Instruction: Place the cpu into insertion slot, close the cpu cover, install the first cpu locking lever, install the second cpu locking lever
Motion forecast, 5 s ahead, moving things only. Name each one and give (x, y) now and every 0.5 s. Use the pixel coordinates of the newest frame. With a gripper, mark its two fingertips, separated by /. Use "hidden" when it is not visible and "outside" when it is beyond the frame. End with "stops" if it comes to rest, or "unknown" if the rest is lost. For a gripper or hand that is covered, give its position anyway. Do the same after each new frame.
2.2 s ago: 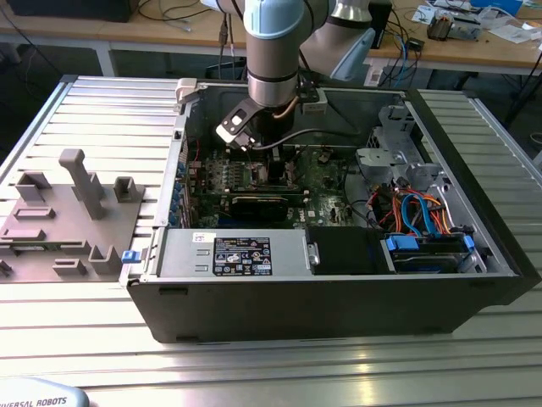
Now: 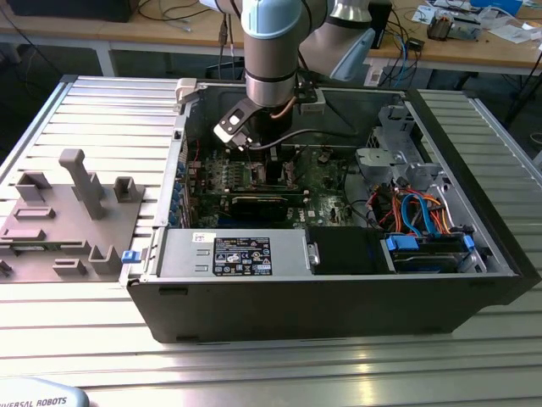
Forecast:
gripper: (271, 184)/(269, 168) (271, 184)/(268, 166) (272, 180)/(269, 162) (273, 177)/(271, 165) (273, 173)/(272, 172) (270, 173)/(270, 172) (272, 169)/(272, 169) (272, 165)/(272, 165) (273, 159)/(273, 159) (274, 151)/(274, 151) (275, 143)/(275, 142)

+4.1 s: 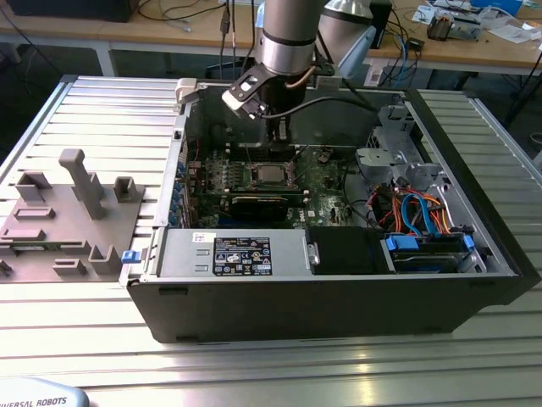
gripper: (273, 158)/(273, 158) (274, 150)/(274, 150) (275, 142)/(275, 142) (275, 142)/(275, 142) (275, 142)/(275, 142) (276, 142)/(276, 142) stops

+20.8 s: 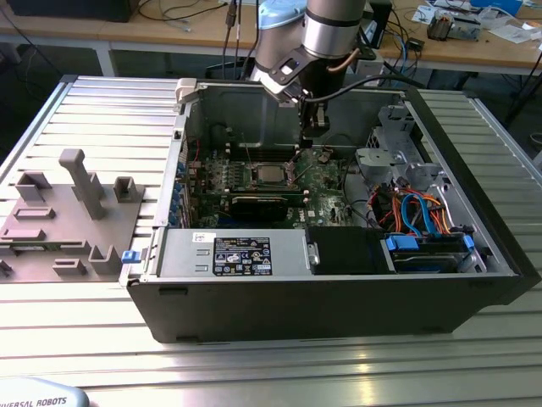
gripper: (305, 147)/(304, 147) (305, 147)/(305, 147) (306, 147)/(305, 147) (306, 148)/(306, 147) (307, 148)/(307, 147) (307, 148)/(307, 148) (308, 148)/(308, 148) (311, 148)/(311, 148) (312, 149)/(312, 149) stops

